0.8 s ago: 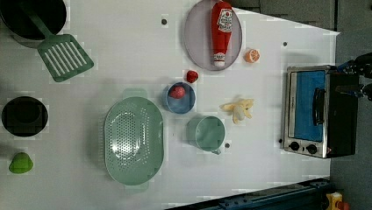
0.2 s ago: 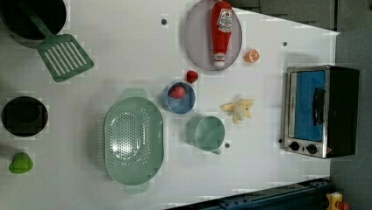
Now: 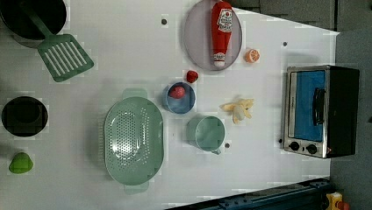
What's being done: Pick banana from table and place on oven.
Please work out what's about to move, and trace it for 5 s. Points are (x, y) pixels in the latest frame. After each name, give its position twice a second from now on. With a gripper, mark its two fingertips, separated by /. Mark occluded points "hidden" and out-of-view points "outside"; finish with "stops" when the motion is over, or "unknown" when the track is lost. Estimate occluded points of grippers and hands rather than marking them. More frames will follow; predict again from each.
peeled toy banana: (238, 110) (238, 110) (238, 110) (238, 110) (237, 108) (240, 108) (279, 108) (351, 103) (362, 111) (354, 119) (346, 116)
black robot gripper: outside (265, 105)/(280, 124) (253, 104)/(267, 122) (238, 104)/(251, 121) (234, 105)/(243, 116) (237, 106)/(244, 114) (277, 106)/(288, 115) outside (364, 107)/(370, 115) (354, 116)/(363, 123) (352, 107)/(364, 119)

